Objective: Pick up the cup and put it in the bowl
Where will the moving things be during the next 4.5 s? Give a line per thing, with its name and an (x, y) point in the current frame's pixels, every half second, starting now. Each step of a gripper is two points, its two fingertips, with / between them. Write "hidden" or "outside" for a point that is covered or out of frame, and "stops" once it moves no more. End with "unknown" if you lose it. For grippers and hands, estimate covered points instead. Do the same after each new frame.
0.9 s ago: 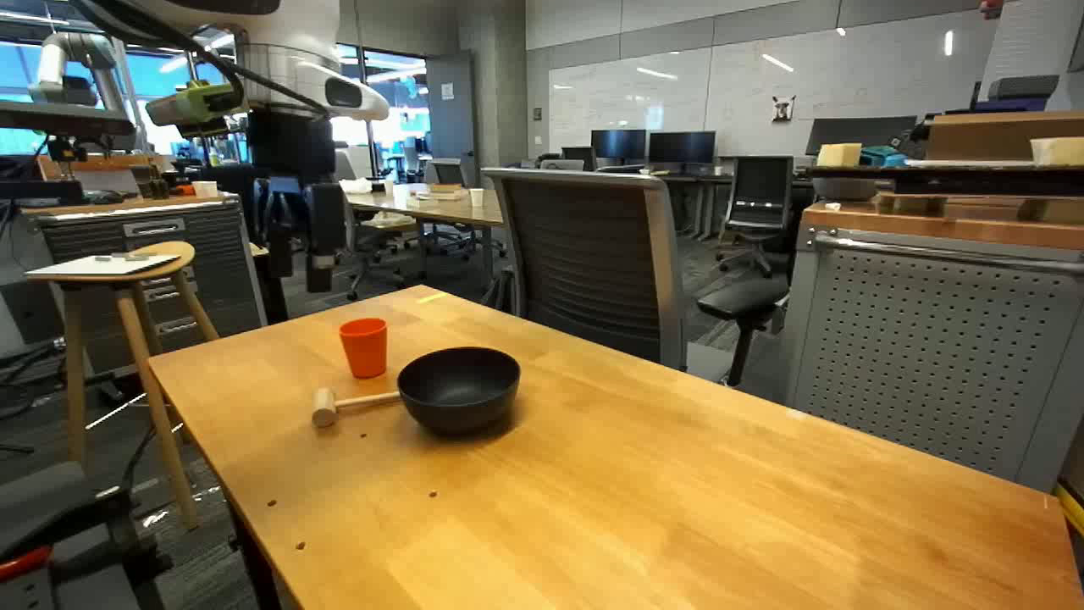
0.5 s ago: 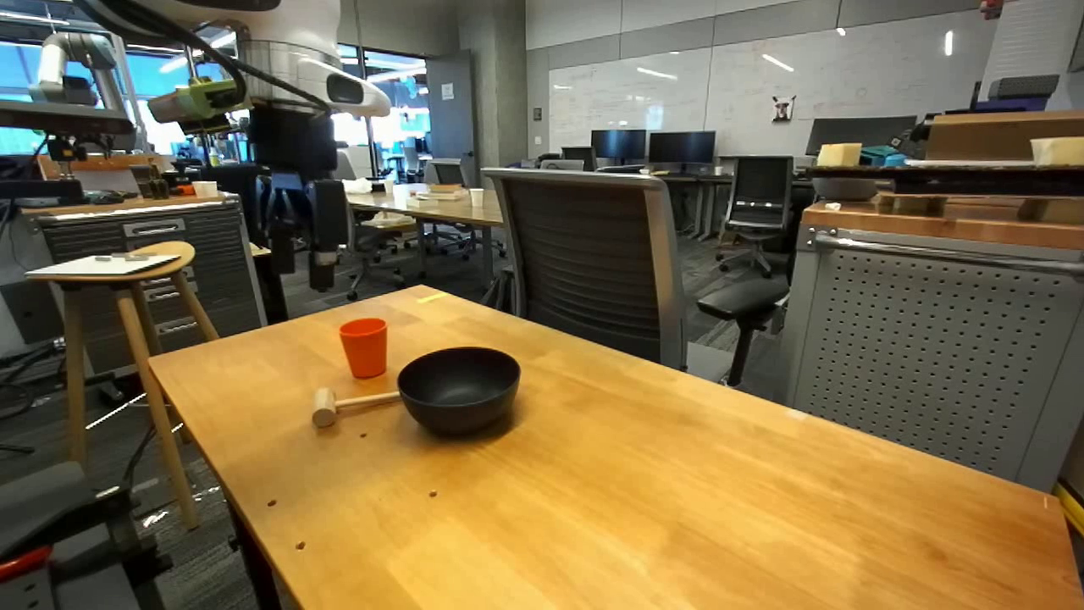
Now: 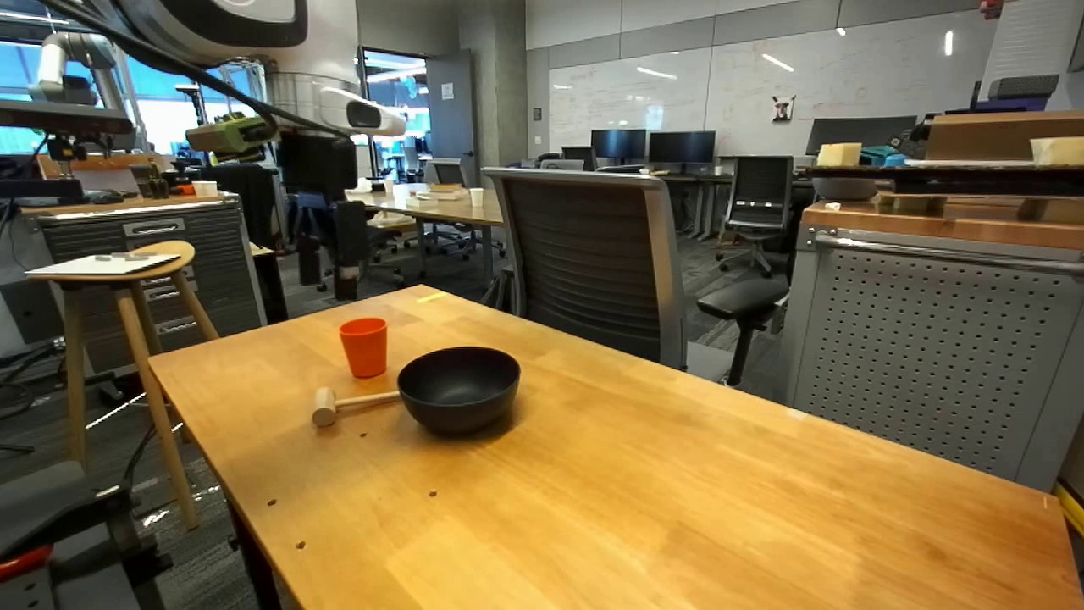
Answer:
orange plastic cup: (364, 347) (364, 347) (366, 346) (376, 342) (391, 335) (418, 322) (442, 327) (447, 364) (447, 384) (451, 385)
gripper: (347, 300)/(313, 287) (392, 307)/(356, 296) (405, 337)/(370, 325) (406, 357)/(385, 349) (397, 353)/(394, 352) (434, 336)/(433, 336) (451, 337)/(451, 336) (453, 395)/(453, 394) (457, 399)/(449, 388) (418, 328)/(391, 313)

